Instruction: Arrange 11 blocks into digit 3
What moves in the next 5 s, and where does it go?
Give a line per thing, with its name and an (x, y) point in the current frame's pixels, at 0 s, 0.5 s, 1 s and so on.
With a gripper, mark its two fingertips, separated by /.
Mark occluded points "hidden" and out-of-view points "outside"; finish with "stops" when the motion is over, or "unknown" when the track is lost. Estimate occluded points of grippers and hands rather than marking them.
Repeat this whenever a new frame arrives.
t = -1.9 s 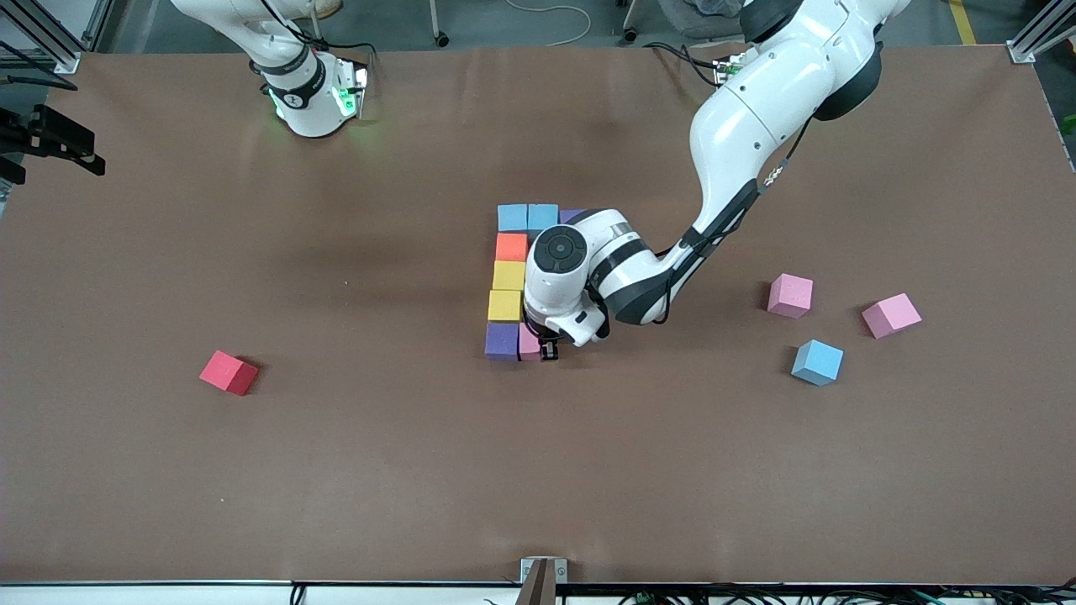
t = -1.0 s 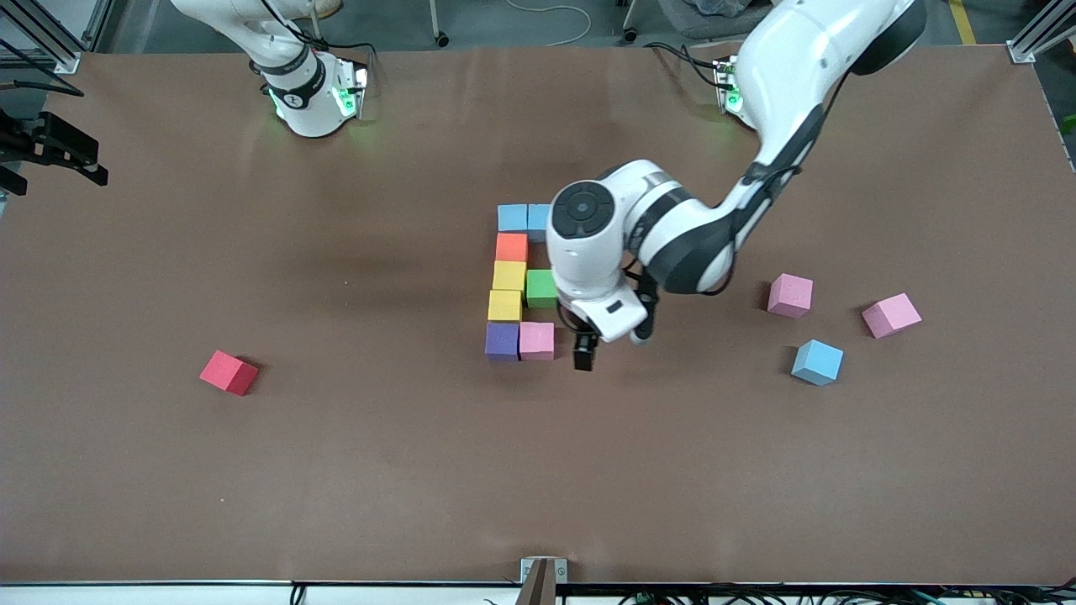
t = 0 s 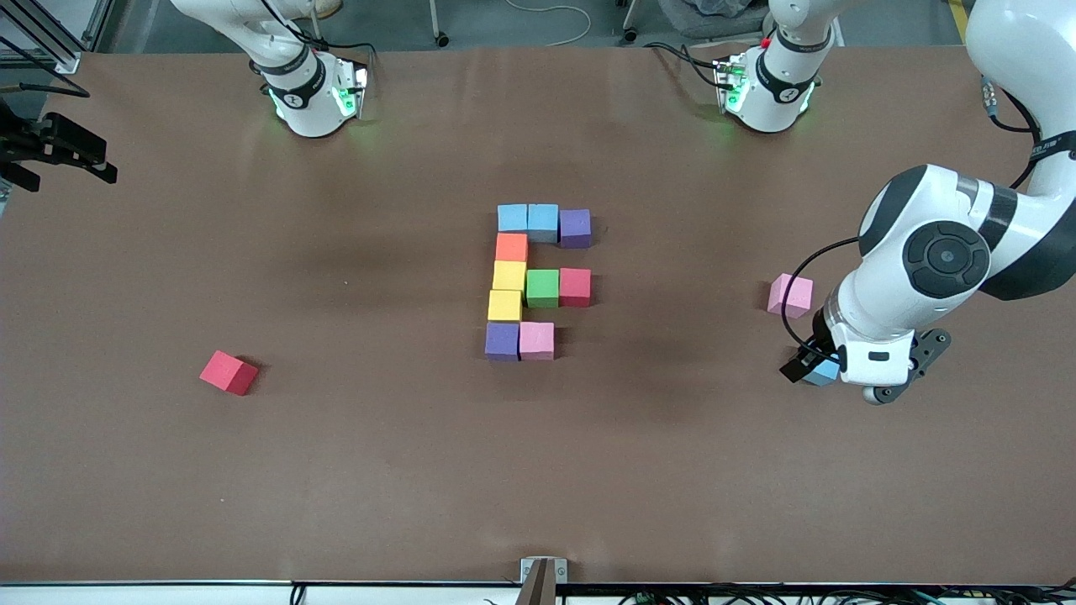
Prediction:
light blue cube: (817, 361) (817, 361) (817, 361) (817, 361) (817, 361) (817, 361) (817, 361) (817, 361) (811, 364) (789, 372) (754, 377)
robot's left gripper: (791, 369)/(829, 331) (787, 362)/(834, 335) (785, 346)/(837, 333) (821, 339)/(873, 341) (805, 343)/(853, 357) (799, 349)/(843, 366) (807, 357)/(851, 373) (800, 358)/(838, 373) (804, 365)/(832, 373) (793, 387)/(819, 385) (756, 391)/(774, 373)

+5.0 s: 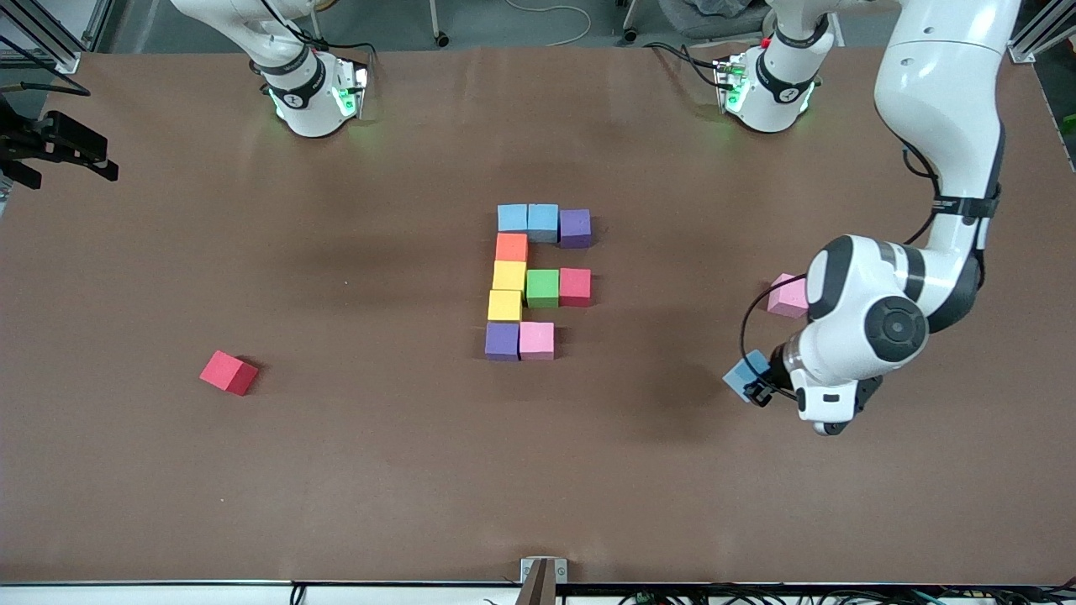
light blue cube: (748, 376) (678, 371) (630, 351) (598, 343) (587, 341) (577, 340) stops
robot's left gripper: (750, 391)/(768, 371) (687, 385)/(690, 359) (640, 362)/(637, 336) (605, 355)/(603, 330) (594, 353)/(592, 328) (585, 350)/(581, 326) (581, 352)/(578, 328) stops

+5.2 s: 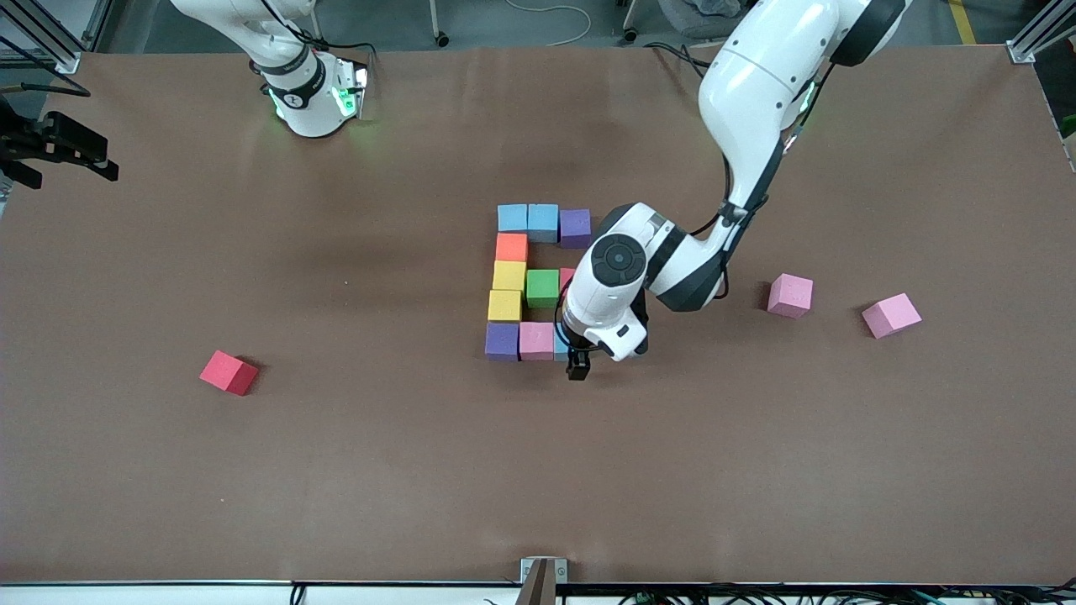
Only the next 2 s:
robot's left gripper: (571, 369)/(570, 327) (598, 370)/(611, 321) (756, 347)/(799, 310) (878, 275)/(942, 257) (932, 204)/(1003, 194)

